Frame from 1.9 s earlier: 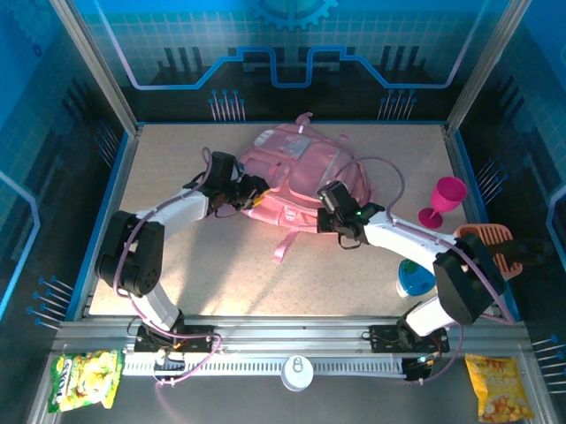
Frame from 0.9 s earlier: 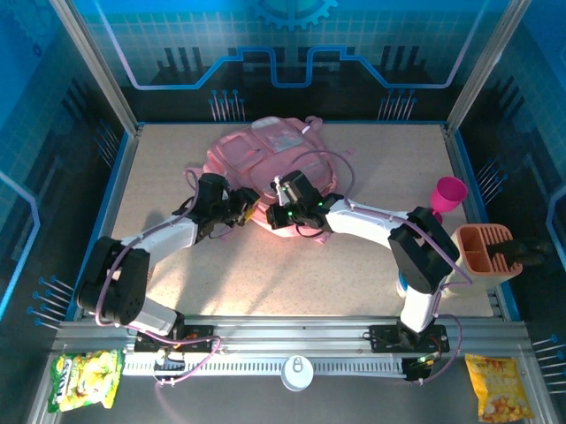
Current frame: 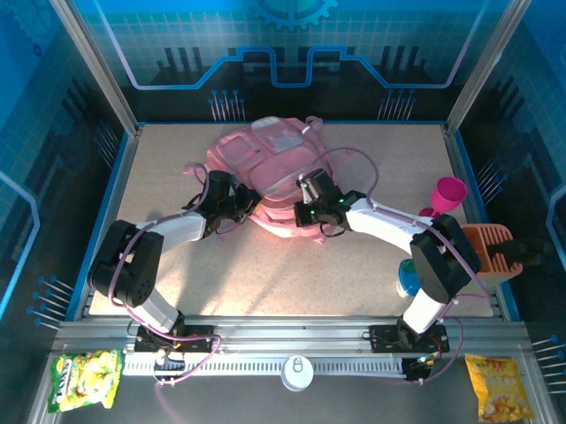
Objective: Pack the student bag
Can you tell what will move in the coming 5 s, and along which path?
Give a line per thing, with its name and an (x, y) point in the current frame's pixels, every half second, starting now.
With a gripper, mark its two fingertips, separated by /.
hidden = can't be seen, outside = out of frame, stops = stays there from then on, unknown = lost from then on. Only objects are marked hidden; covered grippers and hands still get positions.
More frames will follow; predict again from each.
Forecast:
robot's left gripper: (260, 200)/(261, 199) (261, 193)/(262, 193) (236, 190)/(242, 183) (236, 211)/(242, 202) (247, 209)/(249, 206) (248, 204)/(249, 204) (244, 203)/(244, 202) (244, 204)/(244, 204) stops
robot's right gripper: (299, 213)/(299, 213) (317, 203)/(318, 203) (283, 217)/(284, 217) (260, 222)/(260, 222) (262, 222)/(262, 222) (298, 218)/(299, 218) (320, 198)/(320, 198) (326, 180)/(326, 180) (322, 173)/(336, 172) (297, 182)/(314, 183) (291, 196)/(305, 195)

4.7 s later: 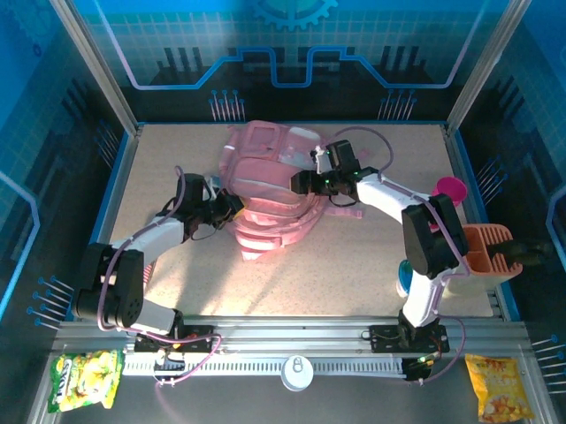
robot's left gripper: (245, 206)/(246, 206) (245, 208)/(245, 208) (245, 207)/(245, 207) (245, 207)/(245, 207) (245, 207)/(245, 207) (245, 207)/(245, 207) (245, 207)/(245, 206) (251, 205)/(251, 205) (240, 213)/(249, 207) (280, 216)/(293, 215) (285, 218)/(295, 219)
robot's right gripper: (292, 186)/(308, 186) (295, 206)/(308, 204) (299, 183)/(314, 183) (294, 192)/(308, 190) (301, 209)/(312, 204) (303, 210)/(312, 204) (306, 208)/(308, 207) (291, 217)/(293, 216) (292, 212)/(309, 207) (319, 199)/(334, 205) (326, 198)/(340, 206)

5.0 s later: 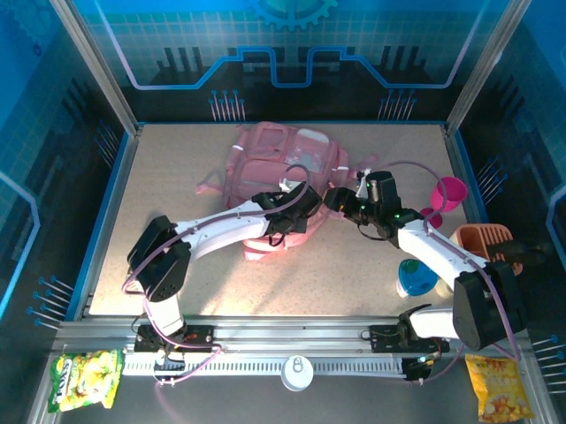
pink backpack: (284, 185) (284, 185) (285, 189) (288, 191) (291, 194) (294, 196) stops
robot's left gripper: (286, 218)/(296, 219) (288, 217)/(290, 217) (298, 217)/(298, 217) (311, 220)/(311, 220) (294, 221)/(294, 221) (259, 219)/(259, 219) (274, 225)/(274, 225) (284, 230)/(284, 230) (269, 217)/(270, 217) (213, 210)/(239, 202) (147, 250)/(173, 228)
robot's right gripper: (326, 198)/(340, 206) (328, 196)/(342, 204) (326, 197)/(335, 206) (318, 199)/(324, 207) (321, 202)/(323, 205) (327, 202)/(330, 204) (319, 205)/(329, 218) (317, 213)/(322, 220) (320, 209)/(322, 212) (315, 199)/(334, 210) (315, 194)/(339, 202)

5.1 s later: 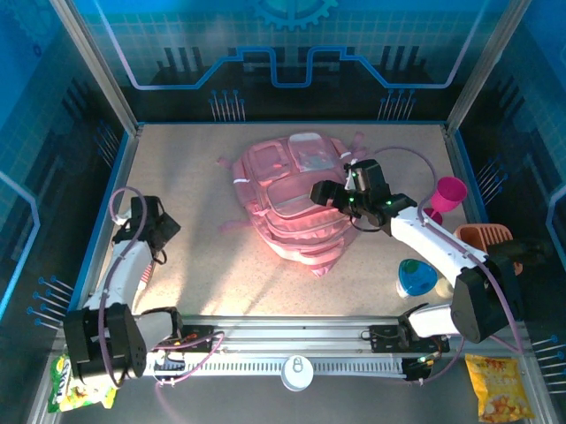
flag-patterned glasses case: (142, 265) (142, 265) (153, 261) (163, 254) (165, 252) (179, 240) (210, 222) (230, 210) (241, 205) (284, 188) (340, 172)
robot's left gripper: (142, 251)/(166, 228) (127, 261)/(146, 235) (141, 263)/(160, 237) (155, 263)/(176, 240) (155, 263)/(171, 246) (172, 249)/(184, 235) (213, 221)/(221, 206) (233, 216)/(239, 201) (233, 217)/(241, 196) (232, 205)/(255, 191) (291, 201)/(311, 214)
robot's right gripper: (315, 193)/(338, 201) (311, 191)/(335, 198) (311, 191)/(335, 198) (311, 192)/(334, 199) (311, 192)/(334, 199) (306, 192)/(328, 199) (261, 215)/(281, 214) (238, 217)/(253, 216) (241, 217)/(246, 217) (295, 189)/(300, 190) (351, 181)/(356, 183)

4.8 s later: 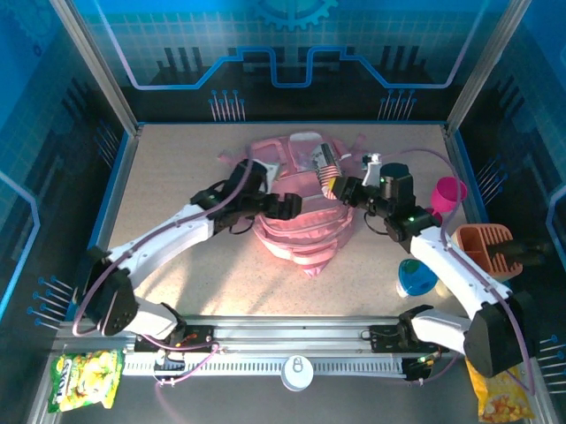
flag-patterned glasses case: (328, 171) (358, 174) (360, 184) (346, 203) (311, 198) (306, 195) (309, 195) (309, 190) hidden hidden hidden
robot's left gripper: (270, 199)/(298, 204) (294, 206)/(306, 217) (295, 195)/(299, 198) (300, 187)/(302, 187) (303, 181)/(303, 182) (303, 180)/(304, 181) (304, 182)/(305, 182) (305, 182)/(305, 183) (303, 182)/(309, 184) (274, 189)/(293, 191) (257, 197)/(268, 191)
robot's right gripper: (332, 182)/(338, 183) (362, 185)/(367, 187) (367, 191)/(372, 194) (358, 211)/(362, 214) (320, 205)/(324, 208) (326, 187)/(339, 195) (334, 212)/(343, 217) (322, 194)/(326, 196) (327, 189)/(336, 194) (344, 201)/(363, 209) (323, 199)/(342, 203)

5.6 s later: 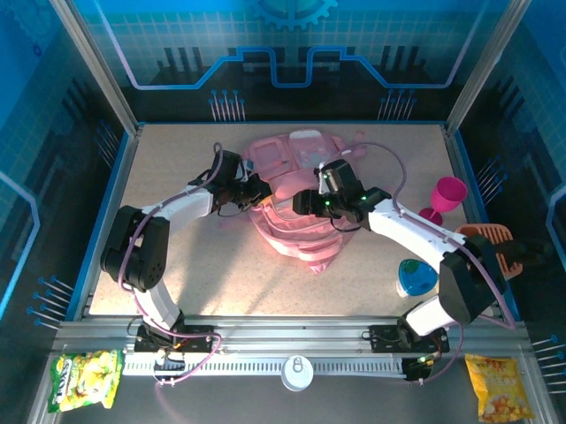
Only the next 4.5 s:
robot's left gripper: (271, 195)/(273, 194) (274, 196)/(274, 196) (285, 204)/(285, 204) (287, 204)/(287, 204) (287, 203)/(287, 202) (288, 203)/(288, 202) (289, 203)/(289, 203) (290, 202)/(290, 202) (288, 201)/(289, 201) (284, 200)/(284, 200)
robot's right gripper: (296, 204)/(314, 206) (301, 203)/(317, 205) (313, 194)/(330, 194) (303, 222)/(316, 225) (293, 215)/(305, 220) (289, 213)/(306, 220) (297, 214)/(307, 219) (301, 216)/(308, 218) (311, 217)/(313, 217) (305, 218)/(312, 216)

